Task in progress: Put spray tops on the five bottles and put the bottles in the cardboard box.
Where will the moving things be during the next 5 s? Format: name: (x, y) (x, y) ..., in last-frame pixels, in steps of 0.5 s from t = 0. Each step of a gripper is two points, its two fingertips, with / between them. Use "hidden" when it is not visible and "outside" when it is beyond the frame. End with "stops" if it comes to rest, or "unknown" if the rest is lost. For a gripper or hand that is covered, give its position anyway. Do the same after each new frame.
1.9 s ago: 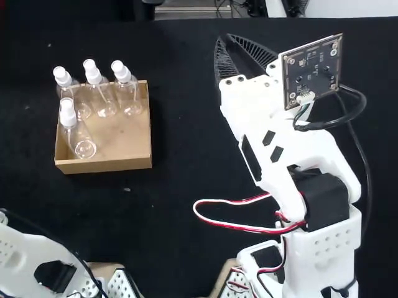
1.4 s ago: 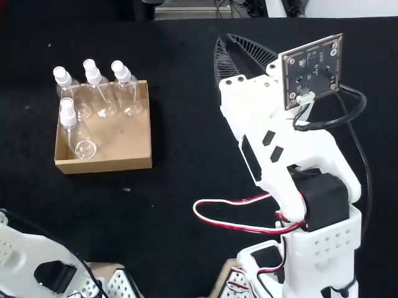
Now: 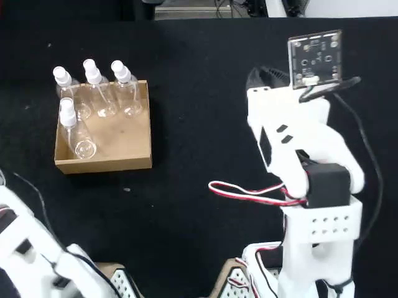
clear spray bottle with white top: hidden hidden (53, 137) (103, 129) (115, 119) (125, 111) (127, 109) (129, 107) (130, 110) (130, 116) (130, 118)
left gripper: outside (1, 142)/(17, 123) (35, 128)/(75, 120) (85, 116)/(127, 114) (97, 108)/(137, 106) (112, 100)/(146, 104) (115, 97)/(147, 101) (117, 93)/(149, 97) (119, 96)/(149, 100) (118, 103)/(148, 106) (119, 106)/(148, 109)
right gripper: (254, 68)/(261, 66) (248, 102)/(254, 101) (243, 124)/(250, 123) (237, 136)/(243, 136) (231, 140)/(237, 139) (223, 143)/(229, 142) stops

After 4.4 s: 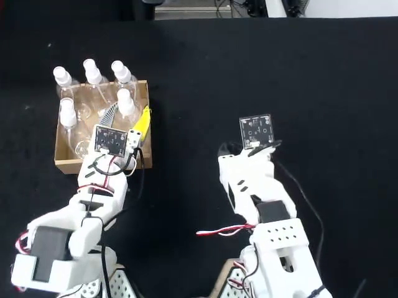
clear spray bottle with white top: (130, 116) (130, 118) (130, 120) (131, 123) (132, 126) (132, 128) (133, 129) stops
left gripper: (118, 102)/(148, 106) (119, 105)/(148, 108) (119, 109)/(148, 111) (120, 112)/(150, 114) (121, 113)/(154, 116) (121, 114)/(157, 117) (120, 115)/(156, 119) (119, 116)/(154, 122) (117, 114)/(153, 121) (117, 119)/(152, 125) (116, 129)/(151, 135)

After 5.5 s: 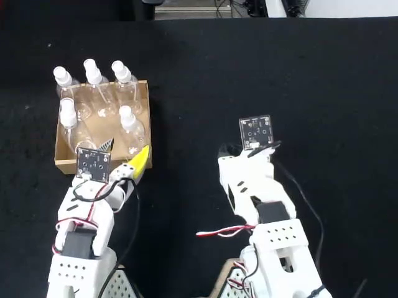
left gripper: (113, 138)/(149, 145) (98, 160)/(133, 166) (88, 177)/(123, 185) (89, 184)/(122, 194) (89, 184)/(106, 189) (89, 184)/(99, 188) (89, 184)/(99, 188) (89, 184)/(99, 188) (92, 185)/(102, 188) (93, 185)/(98, 187) (93, 185)/(97, 186)
right gripper: (223, 145)/(229, 143) (223, 161)/(228, 159) (222, 173)/(227, 172) (224, 173)/(229, 172) (226, 179)/(231, 178) (230, 200)/(235, 199) (242, 199)/(247, 199) stops

